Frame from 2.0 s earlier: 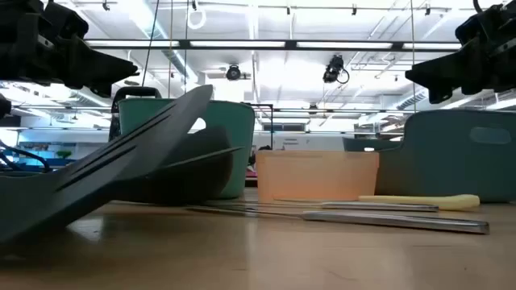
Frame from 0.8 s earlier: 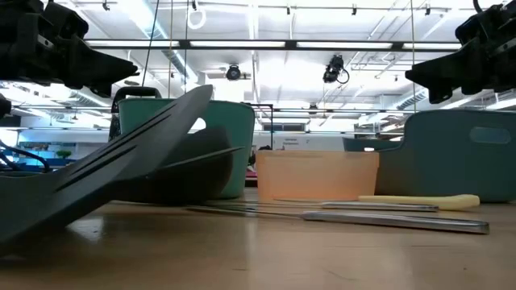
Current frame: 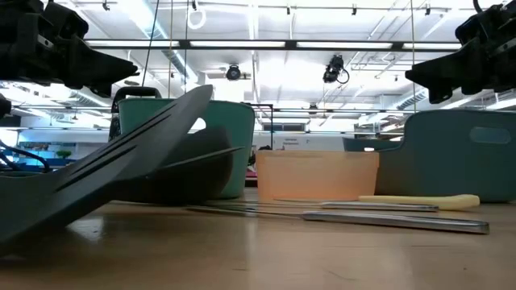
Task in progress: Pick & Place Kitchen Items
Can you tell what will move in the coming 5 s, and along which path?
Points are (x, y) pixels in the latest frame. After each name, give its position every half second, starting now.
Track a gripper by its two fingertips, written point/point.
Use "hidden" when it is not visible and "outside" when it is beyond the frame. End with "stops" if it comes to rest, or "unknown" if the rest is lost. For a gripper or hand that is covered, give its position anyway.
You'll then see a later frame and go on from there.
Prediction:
robot's left gripper: (136, 71)/(132, 69) (136, 71)/(132, 69) (136, 71)/(132, 69) (136, 70)/(132, 67) (136, 70)/(132, 66) (132, 67)/(131, 66) (130, 53)/(130, 52) (130, 34)/(129, 34) (136, 33)/(136, 32) (31, 54)/(27, 51) outside
robot's right gripper: (413, 69)/(406, 75) (413, 69)/(406, 75) (413, 69)/(406, 75) (413, 69)/(406, 75) (413, 66)/(406, 72) (413, 43)/(406, 50) (406, 67)/(405, 67) (396, 78)/(396, 78) stops

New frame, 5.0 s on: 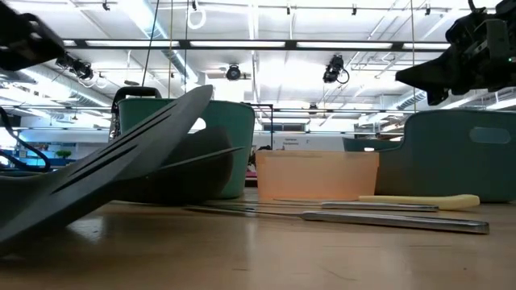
gray slotted spatula: (97, 171) (97, 171) (97, 171) (94, 171) (81, 164) (44, 8) (129, 6) (160, 43) (192, 79) (185, 117) (194, 133)
robot's left gripper: outside outside outside outside outside outside (185, 1)/(179, 7) (212, 39)/(208, 44) (175, 64)/(168, 68) (182, 100)/(175, 103) (197, 115)/(190, 117)

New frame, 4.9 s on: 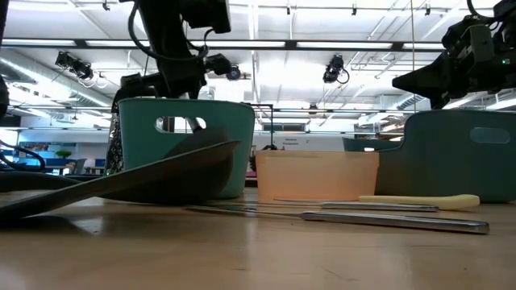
gray slotted spatula: (195, 133) (192, 135) (185, 137) (182, 139) (181, 142) (180, 147) (179, 151) stops
robot's left gripper: (194, 113)/(187, 115) (195, 125)/(187, 127) (193, 131)/(186, 133) (194, 133)/(185, 135) (191, 133)/(183, 134) (192, 135)/(184, 137) (191, 138)/(182, 140) (190, 139)/(179, 141) (198, 106)/(188, 108) (156, 20)/(155, 20) (151, 11)/(151, 11)

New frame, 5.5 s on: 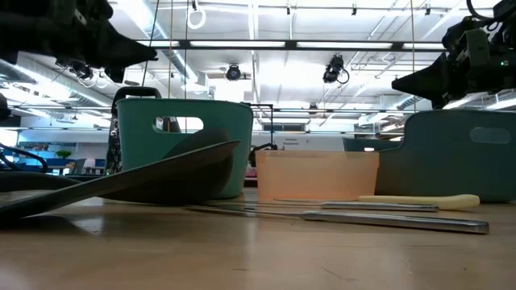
robot's left gripper: (155, 54)/(155, 54) (149, 68)/(149, 68) (149, 72)/(149, 71) (149, 72)/(149, 71) (149, 72)/(149, 72) (149, 72)/(149, 72) (149, 72)/(149, 72) (149, 74)/(149, 74) (148, 79)/(148, 78) stops
robot's right gripper: (392, 84)/(392, 85) (392, 84)/(392, 85) (393, 78)/(392, 79) (382, 46)/(381, 49) (411, 42)/(397, 66) (428, 118)/(411, 129) (440, 176)/(420, 172) (414, 152)/(394, 148) (427, 191)/(404, 183) (447, 199)/(423, 190) (452, 214)/(426, 205)

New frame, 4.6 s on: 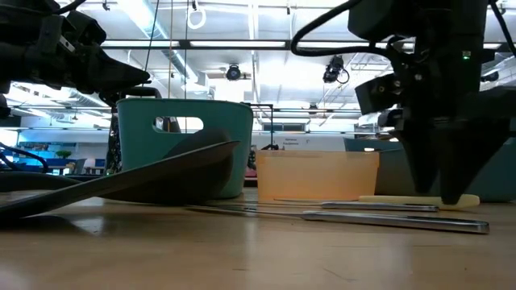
yellow-handled knife: (389, 201) (393, 201) (397, 203) (389, 198) (394, 183) (381, 115) (337, 37) (318, 94) (318, 138) (319, 158) (320, 172)
serrated silver table knife: (339, 218) (339, 218) (302, 224) (282, 227) stops
silver table knife: (326, 205) (328, 206) (335, 209) (339, 211) stops
robot's right gripper: (447, 200)/(422, 192) (454, 215)/(427, 206) (451, 224)/(440, 220) (437, 207)/(429, 204) (444, 199)/(437, 196) (393, 112)/(388, 115) (348, 42)/(348, 47) (327, 109)/(330, 112) (324, 147)/(329, 149) (323, 159)/(328, 159) (325, 161)/(330, 162)

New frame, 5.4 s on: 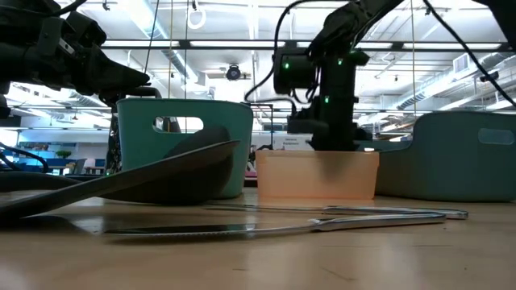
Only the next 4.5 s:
robot's left gripper: (148, 81)/(148, 80) (148, 81)/(148, 81) (148, 81)/(148, 81) (148, 82)/(148, 82) (148, 83)/(147, 83) (148, 84)/(147, 84) (147, 88)/(147, 88) (147, 88)/(147, 87) (146, 90)/(146, 90) (145, 96)/(144, 96)
robot's right gripper: (327, 182)/(332, 182) (322, 193)/(330, 192) (316, 178)/(326, 178) (311, 88)/(316, 91) outside (390, 8)/(384, 14) (390, 20)/(386, 24) (407, 11)/(392, 24) (453, 59)/(419, 71) outside/(490, 63)

